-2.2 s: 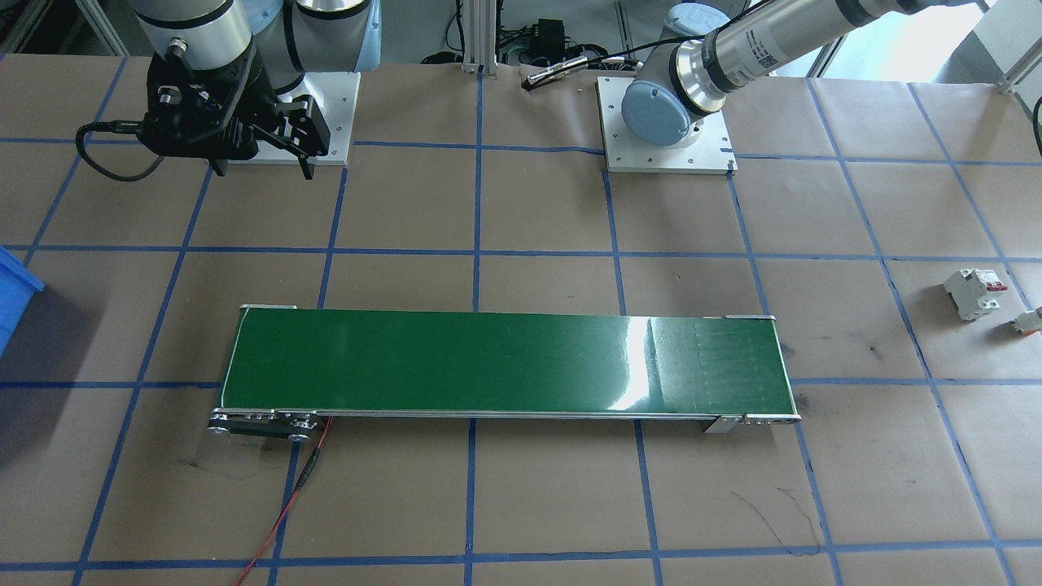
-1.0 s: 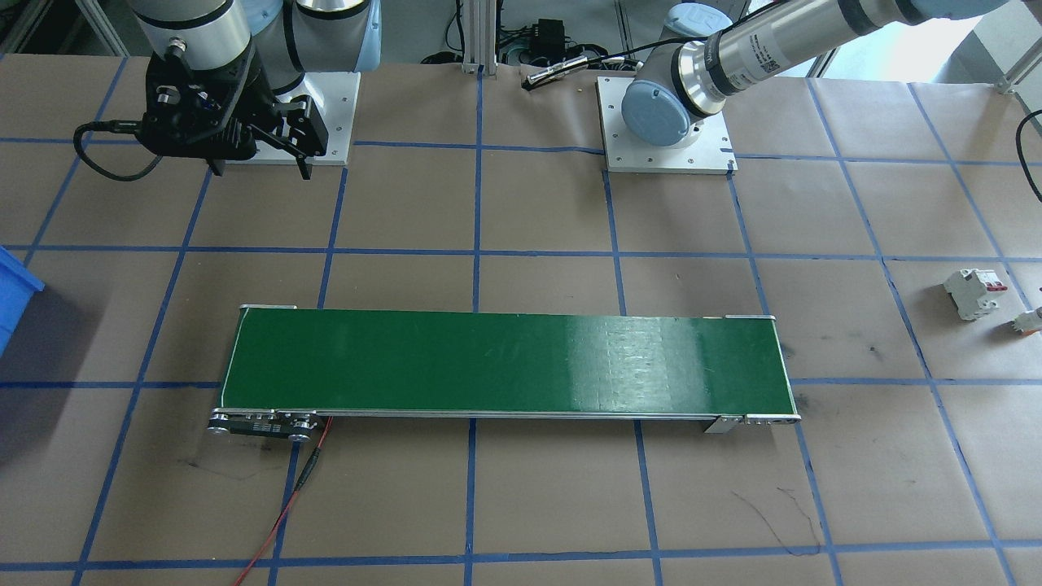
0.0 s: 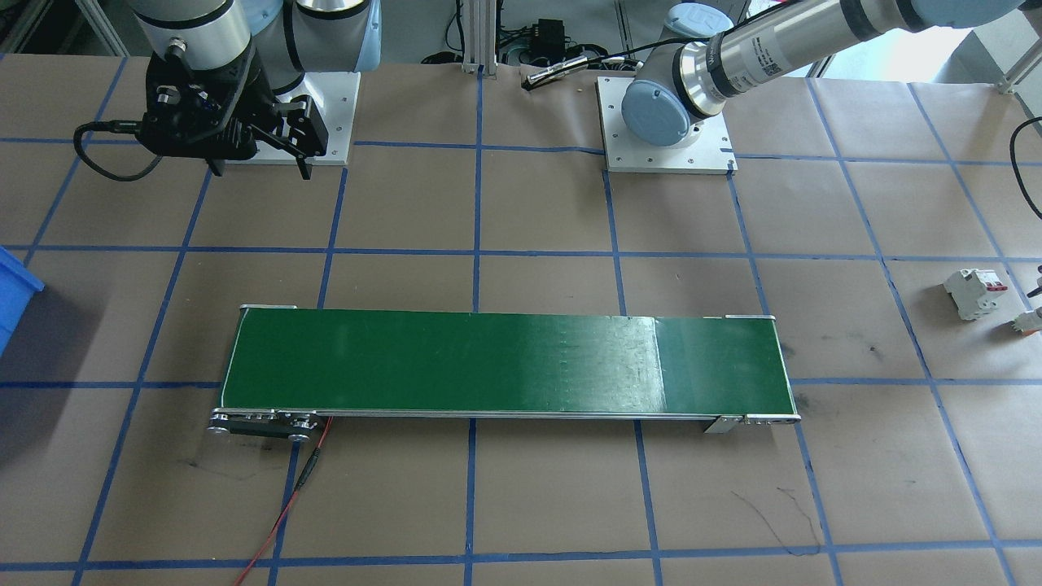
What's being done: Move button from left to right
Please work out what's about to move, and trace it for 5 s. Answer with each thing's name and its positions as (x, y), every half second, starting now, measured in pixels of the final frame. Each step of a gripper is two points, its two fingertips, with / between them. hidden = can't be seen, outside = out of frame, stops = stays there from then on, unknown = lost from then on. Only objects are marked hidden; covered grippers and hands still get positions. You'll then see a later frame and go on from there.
green push button with white base: (1027, 322) hidden hidden hidden (979, 317) (917, 319) (811, 323) (762, 330) (750, 341) (740, 350) (734, 357)
right gripper: outside outside outside outside (972, 304)/(996, 316) (912, 305)/(935, 320) (809, 307)/(829, 328) (763, 314)/(780, 337) (751, 326)/(768, 347) (742, 335)/(758, 356) (737, 343)/(754, 363)

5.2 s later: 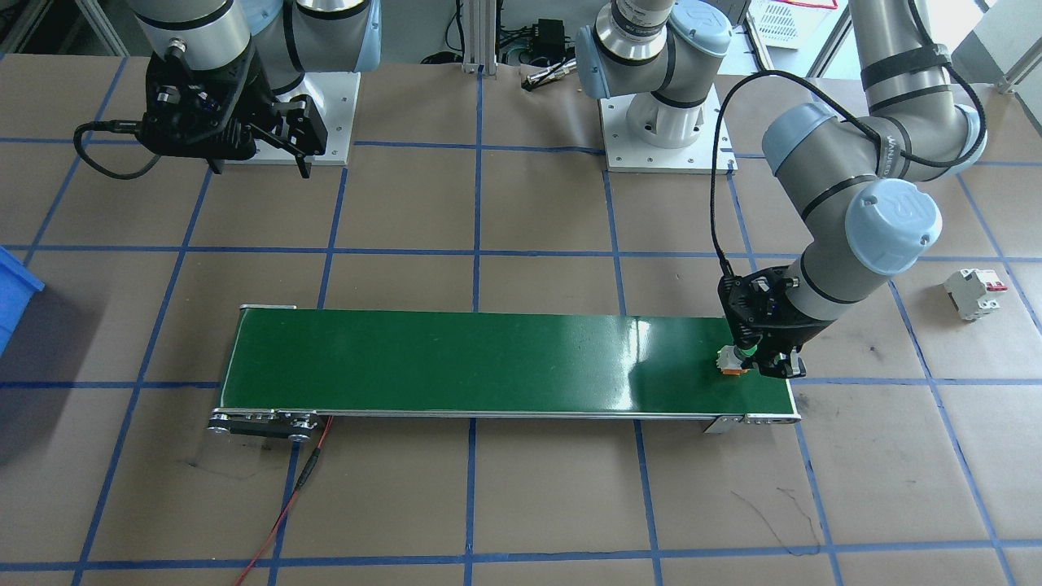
green push button with white base: (733, 360) (695, 356) (658, 353) (627, 353) (589, 353) (544, 352) (504, 351) (464, 350) (424, 350) (382, 351) (348, 352)
left gripper: (217, 174)/(306, 177) (217, 174)/(306, 177) (217, 175)/(306, 178) (221, 190)/(310, 193) (248, 246)/(322, 241) (291, 332)/(342, 314) (303, 345)/(358, 325) (308, 345)/(374, 323) (314, 347)/(387, 324) (325, 358)/(383, 336) (334, 368)/(379, 345)
right gripper: (736, 345)/(752, 365) (738, 343)/(757, 375) (739, 340)/(761, 384) (693, 299)/(742, 348) (671, 252)/(743, 291) (669, 200)/(759, 219) (670, 188)/(763, 204) (671, 183)/(765, 199) stops

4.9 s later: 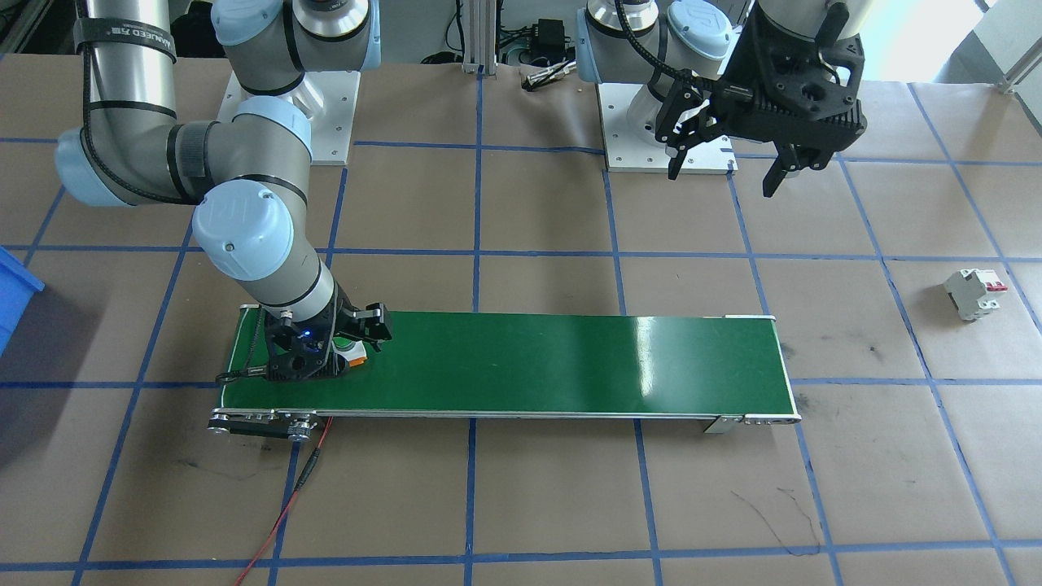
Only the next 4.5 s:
left gripper: (334, 368)/(379, 345) outside outside outside outside outside outside (0, 205)/(36, 199) (61, 208)/(119, 202) (157, 213)/(250, 206)

